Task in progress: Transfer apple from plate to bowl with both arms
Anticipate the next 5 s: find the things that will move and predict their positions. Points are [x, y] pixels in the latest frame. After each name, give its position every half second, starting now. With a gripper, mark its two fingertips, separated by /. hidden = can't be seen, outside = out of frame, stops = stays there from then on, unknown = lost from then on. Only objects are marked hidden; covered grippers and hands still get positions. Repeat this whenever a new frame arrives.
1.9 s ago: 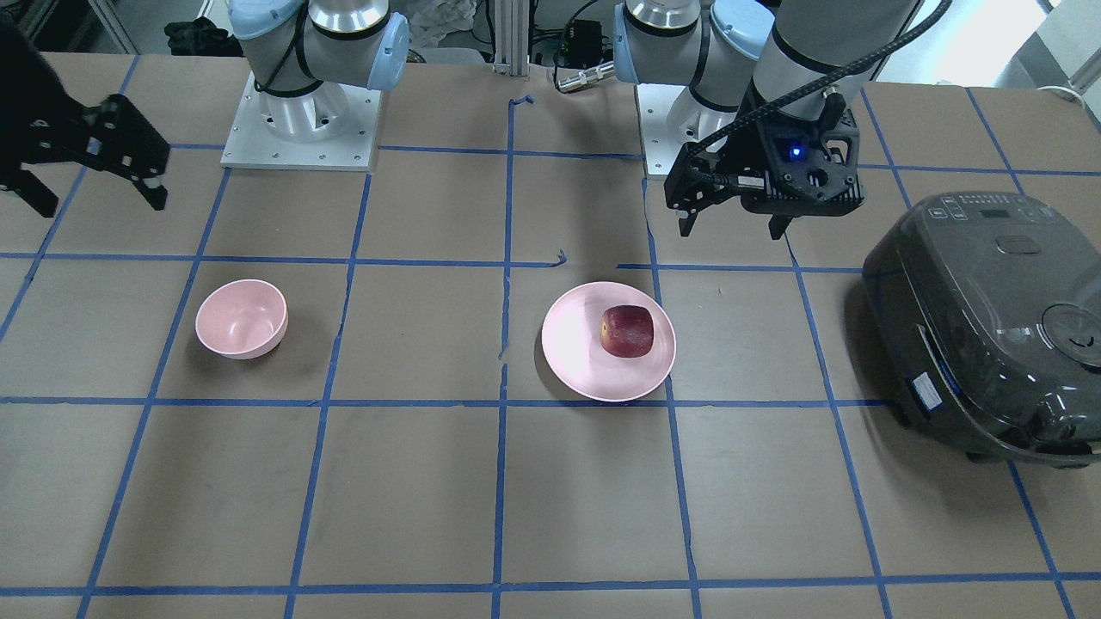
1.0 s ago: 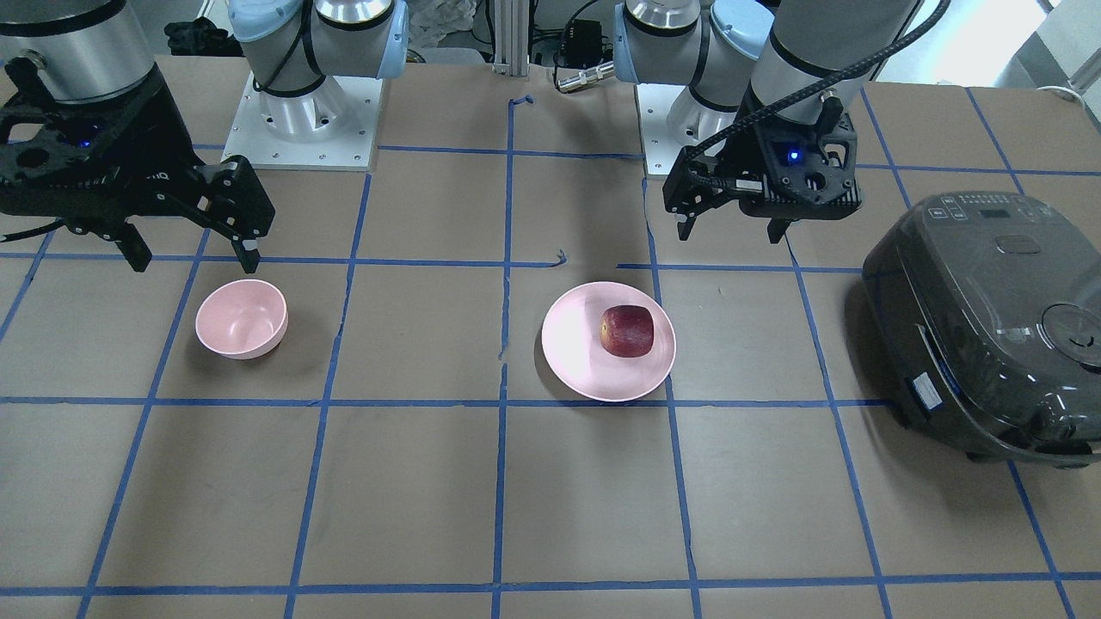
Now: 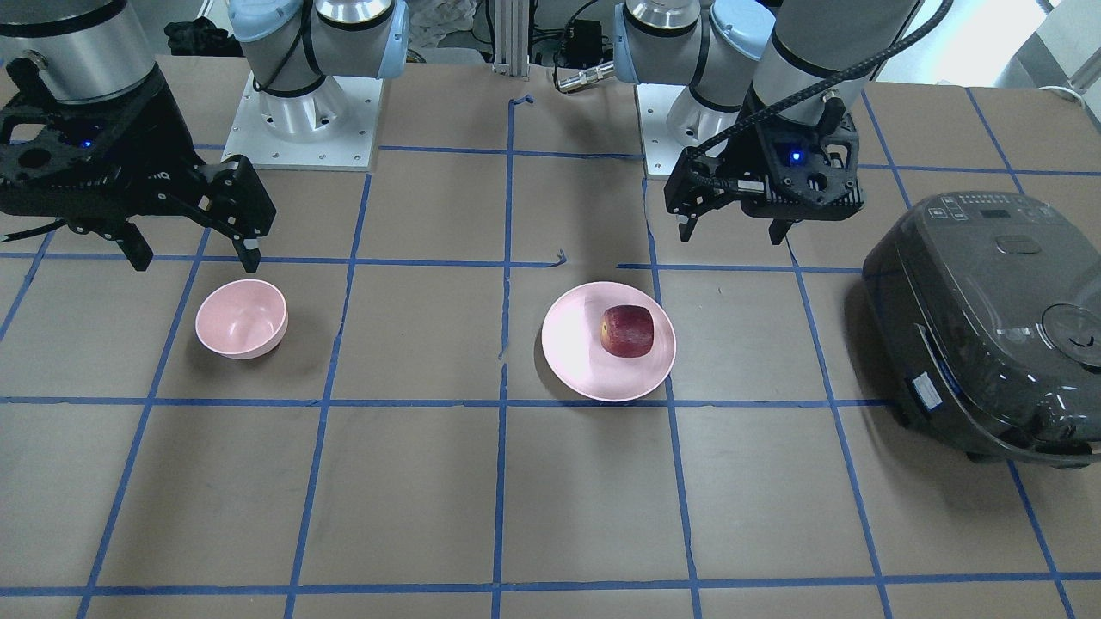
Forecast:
small pink bowl: [241, 318] [241, 318] [241, 318] [241, 318] [241, 318] [241, 318] [241, 318] [246, 319] [280, 328] [327, 331] [386, 331]
robot's left gripper: [770, 239]/[688, 237] [767, 241]/[685, 239] [754, 261]/[674, 258] [742, 272]/[665, 269] [722, 291]/[652, 288] [687, 313]/[625, 309] [677, 329]/[618, 324] [667, 340]/[609, 336] [658, 338]/[604, 336] [657, 336]/[600, 331] [646, 330]/[589, 318]
robot's right gripper: [250, 265]/[150, 263] [250, 265]/[150, 263] [250, 264]/[150, 262] [244, 268]/[146, 266] [178, 286]/[93, 284] [210, 318]/[142, 319] [243, 317]/[188, 317] [213, 318]/[207, 319] [221, 329]/[218, 329] [324, 324]/[321, 324] [382, 319]/[377, 318]

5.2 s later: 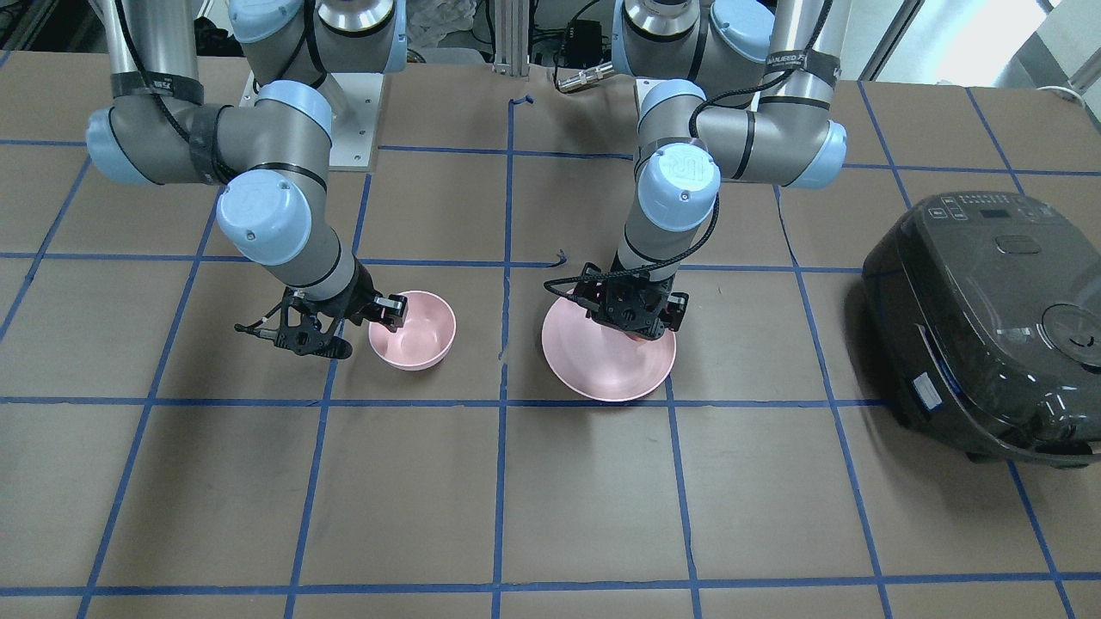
red apple: hidden hidden hidden [626, 318] [600, 319] [573, 320] [514, 327] [445, 335] [414, 336] stops
robot's left gripper: [648, 333]/[591, 316] [662, 339]/[609, 315] [662, 331]/[610, 307] [659, 328]/[612, 307] [655, 327]/[612, 315] [610, 322]/[561, 319] [512, 322]/[462, 323] [452, 337]/[403, 342] [436, 335]/[388, 341] [437, 328]/[391, 336] [438, 325]/[386, 336]
robot's right gripper: [390, 324]/[366, 320] [337, 349]/[270, 341] [235, 276]/[147, 267] [236, 207]/[136, 199] [325, 206]/[230, 208] [333, 218]/[238, 217] stops

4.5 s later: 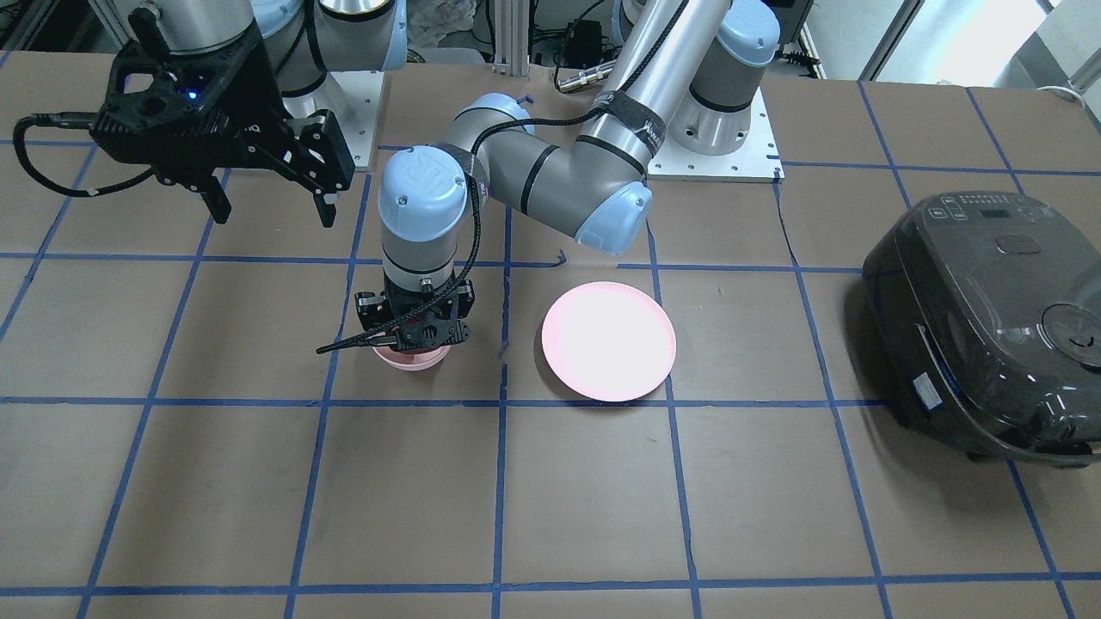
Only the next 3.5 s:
robot's left gripper: [437, 328]/[391, 336] [439, 325]/[385, 336] [454, 331]/[389, 337] [542, 355]/[477, 353] [669, 341]/[597, 333] [782, 306]/[700, 304] [794, 280]/[711, 280] [779, 252]/[694, 252]

